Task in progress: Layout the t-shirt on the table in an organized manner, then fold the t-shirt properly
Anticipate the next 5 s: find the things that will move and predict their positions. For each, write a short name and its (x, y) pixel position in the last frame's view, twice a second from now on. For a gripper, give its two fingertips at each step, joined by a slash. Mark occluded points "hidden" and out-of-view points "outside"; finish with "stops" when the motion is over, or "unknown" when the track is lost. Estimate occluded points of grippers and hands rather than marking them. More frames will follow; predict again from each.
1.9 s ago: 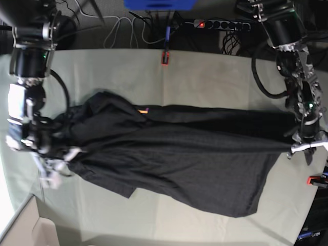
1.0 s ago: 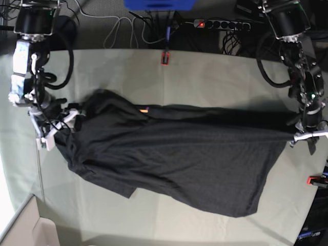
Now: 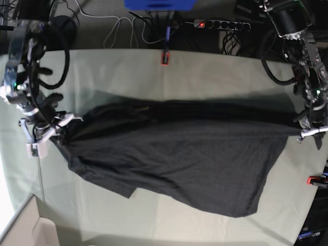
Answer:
dark grey t-shirt: (181, 153) (180, 151) (189, 152) (182, 152) (182, 153) (182, 153) (182, 152) (182, 152) (185, 151) stops
robot's right gripper: (66, 141)/(65, 141) (74, 126)/(73, 126) (104, 155)/(97, 155) (103, 126)/(89, 127) (130, 109)/(117, 111) (129, 107)/(122, 109) (103, 120)/(89, 119) (120, 116)/(109, 115) (151, 114)/(140, 118) (113, 115)/(102, 116) (113, 121)/(103, 122)

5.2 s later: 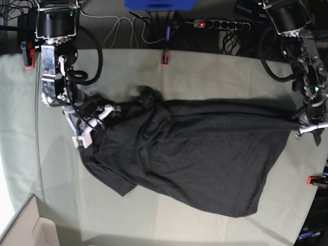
dark grey t-shirt: (187, 151) (186, 150) (185, 149) (185, 149) (184, 149) (184, 149) (184, 149) (178, 132) (177, 130) stops
robot's right gripper: (108, 123)/(105, 123) (90, 153)/(89, 153) (122, 159)/(113, 160) (126, 132)/(108, 135) (134, 110)/(117, 112) (127, 116)/(122, 116) (117, 119)/(115, 119) (85, 78)/(84, 78) (107, 68)/(95, 69) (102, 79)/(91, 80) (93, 74)/(92, 74)

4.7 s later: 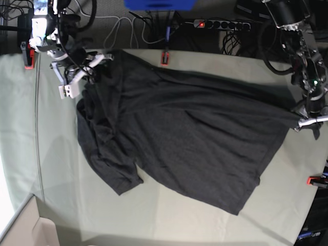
robot's left gripper: (316, 127)/(316, 127) (316, 127)/(316, 127) (326, 120)/(326, 120) (325, 119)/(325, 119) (325, 119)/(325, 119) stops
robot's right gripper: (98, 79)/(96, 79) (80, 82)/(79, 82) (49, 73)/(49, 72) (84, 41)/(84, 41) (107, 24)/(106, 25) (88, 27)/(79, 27) (97, 54)/(88, 54) (86, 78)/(78, 77) (82, 83)/(80, 83) (63, 91)/(63, 91) (76, 87)/(63, 86)

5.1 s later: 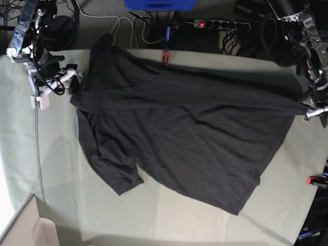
dark grey t-shirt: (175, 126) (173, 127) (171, 127) (167, 131) (139, 178) (141, 200) (143, 222) (142, 229) (146, 206) (155, 165) (154, 144)
robot's left gripper: (324, 116)/(324, 117) (324, 118)/(324, 118) (325, 118)/(325, 118) outside (301, 209)/(301, 209) outside outside outside (296, 238)/(296, 239) (303, 150)/(303, 150) (312, 113)/(312, 114)
robot's right gripper: (76, 89)/(63, 87) (88, 91)/(75, 90) (62, 98)/(61, 98) (49, 114)/(48, 114) (4, 215)/(3, 215) outside outside outside (34, 214)/(33, 214) (42, 136)/(41, 136) (38, 85)/(37, 85)

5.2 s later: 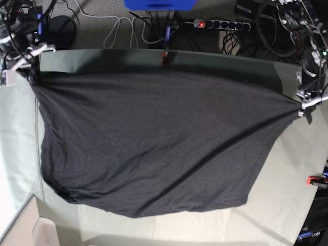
dark grey t-shirt: (154, 138) (155, 141) (156, 145) (155, 145) (155, 145) (155, 144) (154, 136) (152, 127) (152, 122) stops
robot's left gripper: (309, 109)/(309, 109) (310, 110)/(310, 110) (311, 116)/(311, 116) (311, 118)/(311, 118) (311, 118)/(311, 118) (311, 118)/(311, 118) (316, 113)/(315, 113) (314, 105)/(314, 105) (304, 89)/(304, 90) (299, 84)/(295, 95) (299, 161)/(292, 173)
robot's right gripper: (39, 79)/(37, 79) (37, 106)/(35, 106) (63, 130)/(57, 131) (55, 102)/(39, 103) (66, 93)/(50, 94) (64, 84)/(63, 84) (50, 60)/(49, 60) (57, 33)/(56, 33) (65, 19)/(64, 19) (63, 19)/(49, 21) (48, 34)/(33, 34)

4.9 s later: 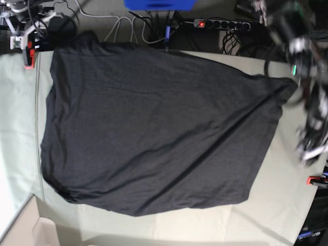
dark grey t-shirt: (152, 125) (152, 125) (152, 124) (151, 123) (151, 121) (150, 120) stops
robot's left gripper: (311, 149)/(305, 162) (267, 165)/(255, 172) (261, 157)/(252, 160) (257, 148)/(256, 148) (249, 130)/(248, 130) (257, 120)/(256, 120) (258, 115)/(258, 115) (264, 126)/(246, 130) (261, 163)/(243, 170) (259, 158)/(242, 164) (250, 164)/(249, 164)
robot's right gripper: (47, 31)/(33, 30) (47, 42)/(33, 41) (47, 45)/(32, 44) (47, 46)/(33, 45) (47, 45)/(33, 45) (47, 48)/(33, 47) (47, 54)/(33, 53) (46, 54)/(31, 53) (43, 57)/(29, 56) (41, 58)/(26, 57) (40, 58)/(26, 57)

